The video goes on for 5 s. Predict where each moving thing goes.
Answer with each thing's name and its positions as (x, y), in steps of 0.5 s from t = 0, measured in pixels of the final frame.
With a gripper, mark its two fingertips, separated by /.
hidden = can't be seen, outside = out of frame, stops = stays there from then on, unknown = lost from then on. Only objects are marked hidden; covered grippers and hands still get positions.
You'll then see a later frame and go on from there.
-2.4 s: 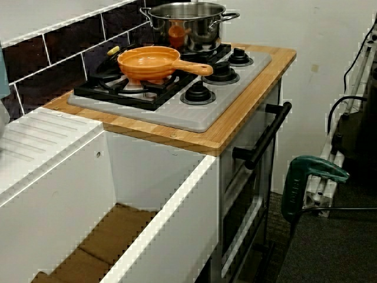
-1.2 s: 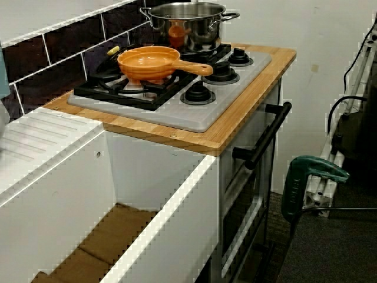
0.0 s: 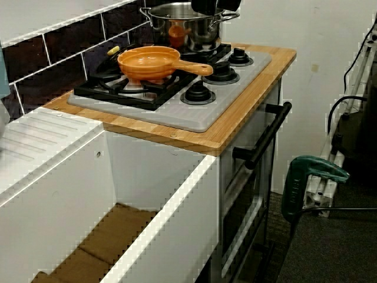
orange frying pan: (159, 64) (159, 64) (159, 64) (161, 63) (162, 63) (163, 63) (164, 50) (163, 34) (162, 24) (159, 21) (162, 24)
black robot gripper: (205, 15)/(229, 11) (195, 34)/(218, 28) (185, 53)/(207, 45) (188, 61)/(205, 54) (191, 69)/(203, 62) (194, 77)/(201, 71) (197, 66)/(203, 61) (199, 50)/(206, 45) (201, 40)/(208, 37) (202, 38)/(210, 39) (204, 39)/(214, 41)

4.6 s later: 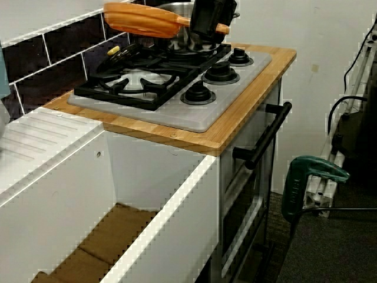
orange frying pan: (158, 21) (163, 24) (164, 25) (160, 25) (156, 37) (152, 49) (152, 54) (153, 58) (153, 61) (153, 65) (153, 67)
black robot gripper: (202, 37)/(211, 40) (205, 39)/(215, 42) (202, 39)/(213, 40) (194, 40)/(201, 35) (188, 50)/(195, 45) (181, 61)/(190, 56) (181, 65)/(189, 60) (182, 65)/(193, 59) (181, 62)/(197, 55) (180, 58)/(202, 50) (172, 45)/(197, 37)

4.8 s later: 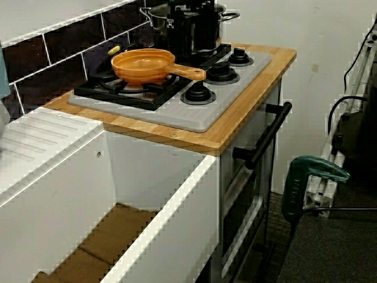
black robot gripper: (180, 57)/(205, 48) (162, 33)/(186, 28) (149, 33)/(174, 30) (136, 33)/(161, 32) (123, 34)/(149, 35) (115, 32)/(140, 30) (106, 30)/(130, 25) (111, 35)/(133, 28) (111, 40)/(130, 32) (110, 46)/(126, 37) (110, 52)/(125, 43)

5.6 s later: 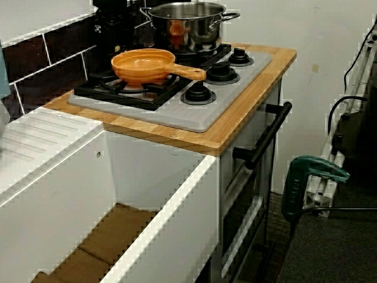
black robot gripper: (110, 58)/(124, 51) (113, 58)/(123, 51) (116, 57)/(122, 52) (119, 47)/(124, 43) (122, 31)/(128, 28) (127, 33)/(139, 30) (133, 35)/(149, 32) (136, 40)/(157, 35) (132, 53)/(153, 44) (125, 66)/(146, 54) (117, 79)/(137, 64)

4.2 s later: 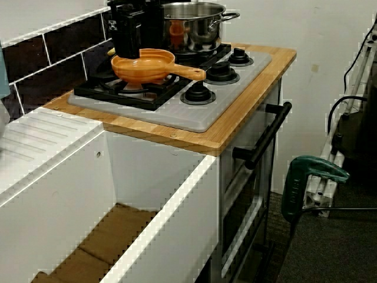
orange frying pan: (153, 67) (153, 67) (153, 67) (154, 67) (155, 68) (158, 53) (164, 28) hidden hidden hidden hidden
black robot gripper: (130, 58)/(151, 48) (122, 71)/(142, 58) (118, 80)/(137, 65) (121, 81)/(135, 68) (124, 82)/(134, 70) (127, 67)/(136, 55) (131, 41)/(140, 28) outside outside outside outside

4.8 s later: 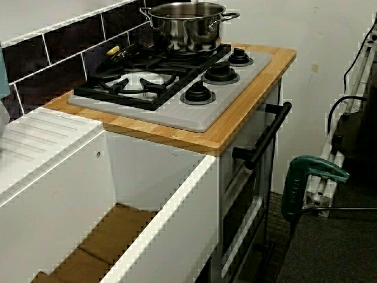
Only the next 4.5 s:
orange frying pan: hidden hidden (206, 2) (204, 6) (202, 11) (201, 14) stops
black robot gripper: outside outside (184, 13)/(190, 3) (182, 16)/(188, 6) (178, 21)/(185, 10) (173, 24)/(186, 12) (169, 25)/(190, 13) outside outside outside

